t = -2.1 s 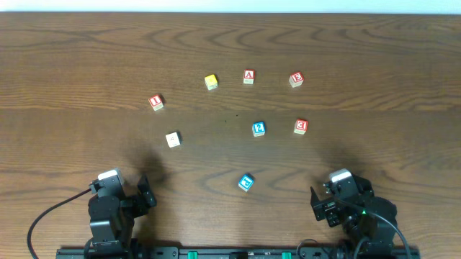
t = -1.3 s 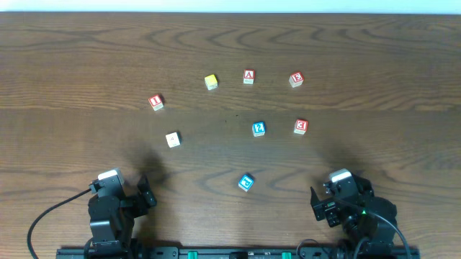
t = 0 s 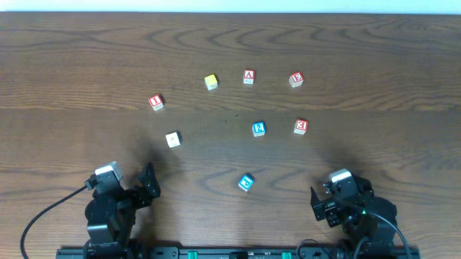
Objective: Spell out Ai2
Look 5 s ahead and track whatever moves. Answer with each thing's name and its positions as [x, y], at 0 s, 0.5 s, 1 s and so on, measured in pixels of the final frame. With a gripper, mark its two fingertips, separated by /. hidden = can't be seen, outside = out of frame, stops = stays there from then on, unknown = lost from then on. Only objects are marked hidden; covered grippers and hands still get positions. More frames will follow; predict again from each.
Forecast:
robot's left gripper: [118, 175]/[149, 165] [133, 156]/[163, 153] [129, 118]/[159, 109] [132, 86]/[162, 76] [139, 83]/[168, 75] [137, 97]/[164, 83] [145, 107]/[169, 91] [149, 106]/[165, 96] [152, 105]/[162, 98] [154, 104]/[160, 100] [180, 95]/[188, 93]

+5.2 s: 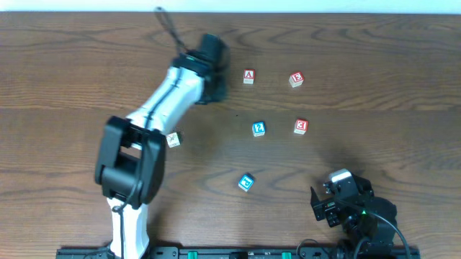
robot's left gripper: [204, 95]/[212, 94] [231, 99]/[239, 100] [235, 110]/[243, 111] [236, 112]/[244, 113] [235, 113]/[243, 114] [231, 114]/[246, 116] [230, 89]/[253, 91] [238, 64]/[262, 66] [238, 73]/[261, 75] [237, 73]/[257, 74] [238, 75]/[254, 76]

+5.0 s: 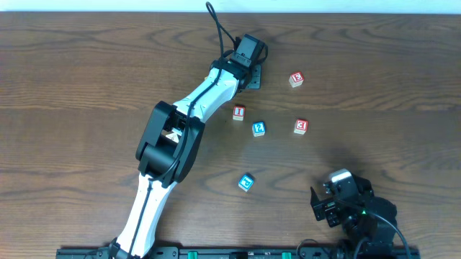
robot's left gripper: [238, 75]/[254, 76] [240, 76]/[252, 77] [242, 76]/[250, 77] [242, 77]/[249, 78] [226, 69]/[234, 70] [211, 79]/[219, 79] [220, 103]/[228, 104] [218, 107]/[226, 108] [219, 108]/[227, 109] stops

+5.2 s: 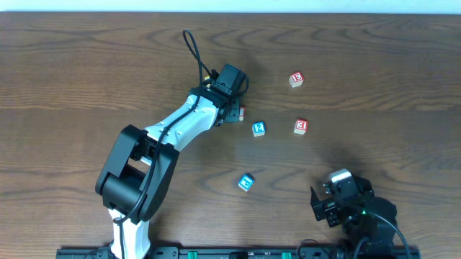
robot's left gripper: [219, 111]/[227, 111] [217, 111]/[230, 111] [219, 110]/[229, 111] [219, 109]/[229, 110] [219, 108]/[231, 108] [211, 90]/[222, 89] [199, 81]/[213, 81] [199, 85]/[212, 86] [198, 87]/[212, 88] [190, 85]/[222, 87] [168, 79]/[205, 81]
robot's right gripper: [313, 188]/[347, 175] [313, 188]/[347, 175] [313, 188]/[347, 175] [313, 188]/[347, 175] [313, 188]/[347, 175] [313, 188]/[347, 175] [313, 188]/[348, 175] [313, 188]/[348, 175] [313, 188]/[347, 175] [292, 177]/[321, 153] [308, 160]/[326, 145]

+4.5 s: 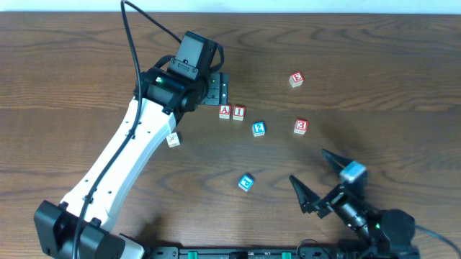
robot's left gripper: [190, 85]/[222, 87] [168, 79]/[205, 81] [155, 82]/[190, 82] [143, 81]/[178, 79] stops
robot's right gripper: [292, 177]/[321, 153] [308, 160]/[326, 145] [286, 92]/[307, 94] [253, 107]/[285, 105] [244, 128]/[276, 122] [246, 130]/[272, 120] [251, 130]/[268, 123] [253, 129]/[265, 124] [254, 133]/[263, 129] [253, 131]/[263, 128] [255, 123]/[271, 121]

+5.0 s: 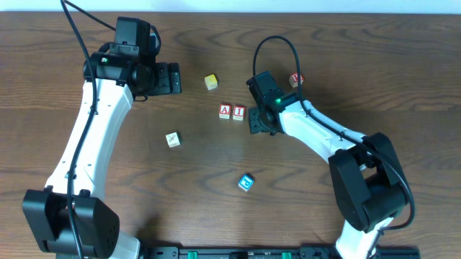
robot's left gripper: [141, 84]/[176, 81] [141, 84]/[176, 81] [142, 84]/[177, 81] [142, 84]/[177, 82] [143, 83]/[178, 80] [143, 83]/[178, 80] [143, 82]/[178, 80] [143, 82]/[178, 80] [143, 82]/[178, 80] [179, 94]/[180, 94] [210, 100]/[210, 100]
robot's right gripper: [255, 123]/[271, 121] [259, 125]/[268, 125] [254, 116]/[264, 116] [253, 113]/[262, 114] [251, 113]/[259, 114] [248, 114]/[259, 115] [248, 114]/[260, 115] [249, 113]/[261, 114] [246, 96]/[262, 99] [269, 109]/[269, 109] [270, 112]/[270, 112]

